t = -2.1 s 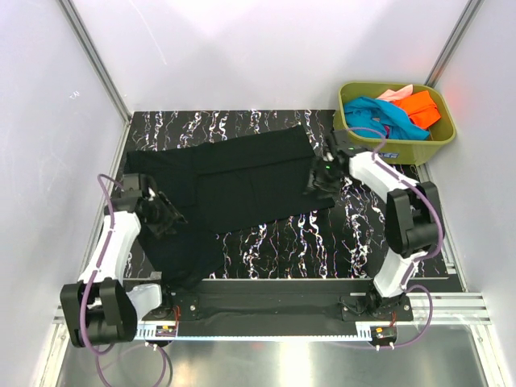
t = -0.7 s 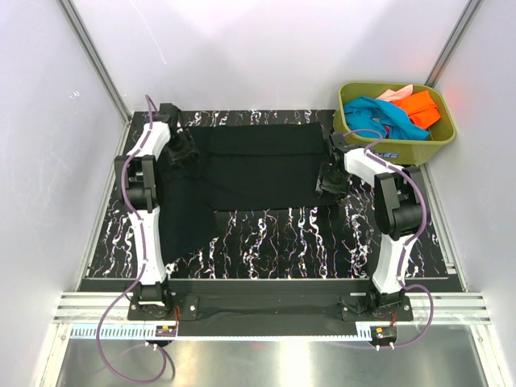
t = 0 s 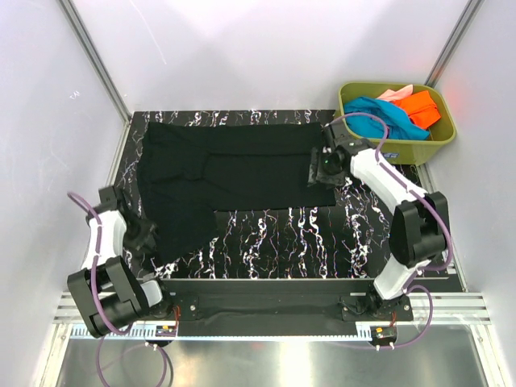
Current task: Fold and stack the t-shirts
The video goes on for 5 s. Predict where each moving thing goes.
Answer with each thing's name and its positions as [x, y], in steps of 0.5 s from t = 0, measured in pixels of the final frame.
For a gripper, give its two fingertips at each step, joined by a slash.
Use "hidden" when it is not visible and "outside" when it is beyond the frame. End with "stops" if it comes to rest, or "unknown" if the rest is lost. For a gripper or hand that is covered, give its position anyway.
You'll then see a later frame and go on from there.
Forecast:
black t-shirt: [221, 178] [221, 178] [221, 178] [221, 178] [222, 176] [223, 175] [223, 176] [225, 173] [230, 167] [234, 162] [234, 160]
robot's left gripper: [148, 250]/[157, 237] [161, 257]/[165, 249] [157, 268]/[163, 253] [165, 253]/[165, 253] [158, 240]/[158, 240] [156, 237]/[156, 237] [152, 236]/[152, 236] [142, 213]/[142, 213] [153, 154]/[153, 154] [156, 131]/[156, 131] [154, 124]/[154, 124]
robot's right gripper: [310, 184]/[327, 186] [301, 197]/[317, 200] [301, 197]/[316, 199] [311, 204]/[325, 208] [323, 195]/[335, 205] [329, 193]/[335, 201] [331, 202]/[331, 202] [333, 208]/[333, 208] [332, 180]/[332, 180] [327, 181]/[327, 181] [325, 176]/[325, 176]

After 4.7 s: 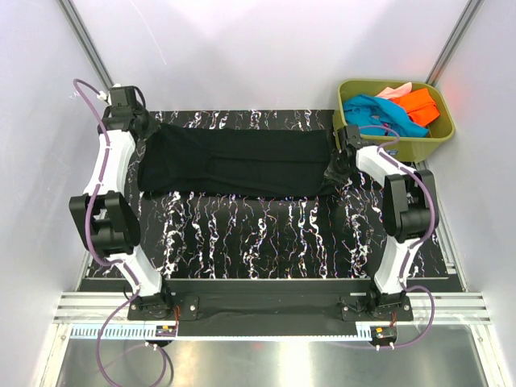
black t-shirt: [234, 161] [234, 160] [234, 157] [234, 156] [233, 156] [233, 156] [234, 157] [234, 158] [217, 172] [206, 181] [205, 181]
robot's left gripper: [156, 127]/[156, 127] [156, 127]/[156, 127] [159, 116]/[159, 116] [161, 110]/[161, 110] [167, 111]/[167, 111] [170, 108]/[171, 107] [154, 140]/[159, 136] [160, 166]/[161, 164] [136, 194]/[137, 192] [130, 215]/[135, 209] [140, 204]/[151, 190]
robot's right gripper: [325, 183]/[325, 183] [323, 177]/[323, 177] [321, 177]/[321, 177] [320, 175]/[320, 175] [320, 175]/[320, 175] [320, 175]/[320, 175] [320, 175]/[320, 175] [321, 177]/[321, 177] [321, 182]/[321, 182] [312, 174]/[312, 174] [307, 162]/[307, 162]

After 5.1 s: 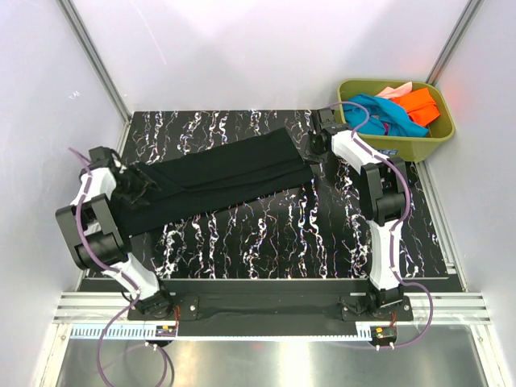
black t-shirt: [205, 181] [205, 181] [204, 181] [203, 181] [202, 181] [202, 181] [203, 181] [204, 182] [210, 184] [223, 188] [239, 192]
robot's left gripper: [149, 202]/[159, 189] [155, 203]/[163, 193] [157, 196]/[158, 194] [140, 177]/[140, 177] [144, 182]/[144, 182] [146, 176]/[146, 176] [144, 175]/[152, 168] [160, 200]/[164, 197] [160, 206]/[163, 204] [142, 207]/[150, 201] [143, 205]/[151, 200]
robot's right gripper: [307, 163]/[307, 163] [305, 164]/[305, 164] [305, 164]/[305, 164] [303, 161]/[303, 161] [302, 155]/[302, 155] [296, 152]/[296, 152] [292, 149]/[304, 151] [290, 165]/[298, 166] [294, 172]/[304, 172] [326, 210]/[339, 212] [310, 183]/[323, 185]

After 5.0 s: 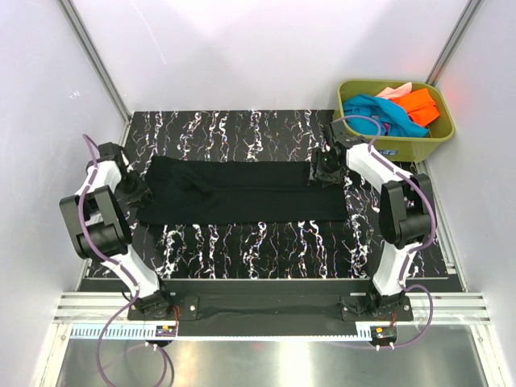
robot's left gripper: [143, 205]/[151, 200] [141, 205]/[151, 199] [145, 212]/[145, 212] [136, 224]/[147, 216] [166, 184]/[181, 175] [178, 191]/[190, 182] [194, 169]/[195, 168] [192, 165]/[210, 159] [151, 174]/[165, 163] [165, 177]/[174, 166] [165, 178]/[173, 166]
robot's right gripper: [309, 183]/[322, 186] [306, 196]/[318, 198] [307, 199]/[317, 202] [307, 199]/[317, 202] [307, 199]/[317, 202] [307, 199]/[317, 202] [307, 199]/[317, 202] [307, 198]/[317, 201] [266, 171]/[282, 172] [208, 165]/[223, 161] [200, 167]/[210, 166]

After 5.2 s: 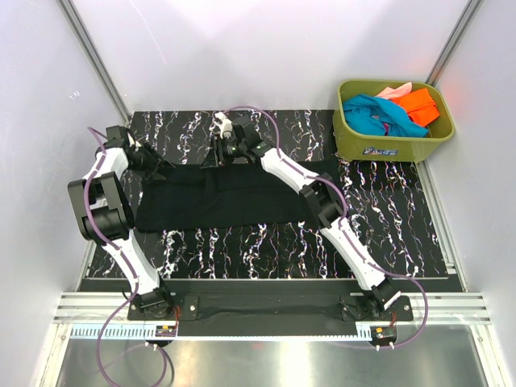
robot's left gripper: [164, 177]/[172, 166] [165, 181]/[174, 169] [173, 177]/[176, 173] [174, 172]/[174, 172] [177, 154]/[177, 153] [161, 150]/[170, 144] [146, 203]/[154, 195] [140, 218]/[146, 210] [144, 216]/[149, 207] [148, 215]/[149, 212] [141, 214]/[141, 213]
robot's right gripper: [201, 167]/[206, 166] [208, 169]/[208, 169] [207, 168]/[207, 168] [213, 168]/[213, 168] [219, 164]/[219, 164] [219, 165]/[228, 166] [227, 165]/[248, 163] [204, 216]/[215, 208] [206, 222]/[214, 215] [210, 219]/[210, 219] [218, 228]/[218, 228]

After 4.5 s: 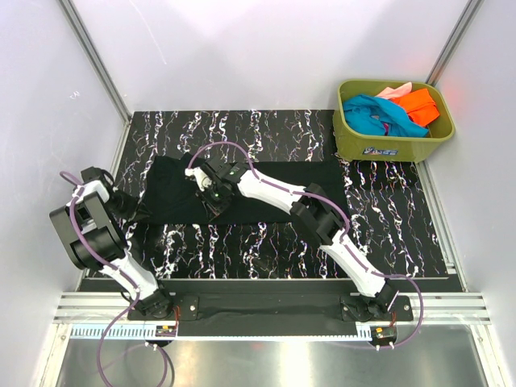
robot's left gripper: [148, 215]/[149, 213] [140, 214]/[140, 213] [161, 191]/[164, 188] [186, 206]/[186, 206] [175, 221]/[175, 221] [162, 187]/[170, 178] [171, 159]/[177, 156] [175, 163]/[182, 160] [182, 163]/[188, 161] [184, 163]/[184, 163] [184, 163]/[184, 163]
robot's right gripper: [210, 219]/[210, 219] [218, 229]/[218, 229] [214, 219]/[230, 212] [222, 167]/[227, 167] [228, 200]/[228, 200] [230, 197]/[233, 197] [237, 190]/[241, 190] [244, 196]/[248, 197] [246, 198]/[249, 199] [246, 200]/[249, 201] [250, 205]/[252, 205]

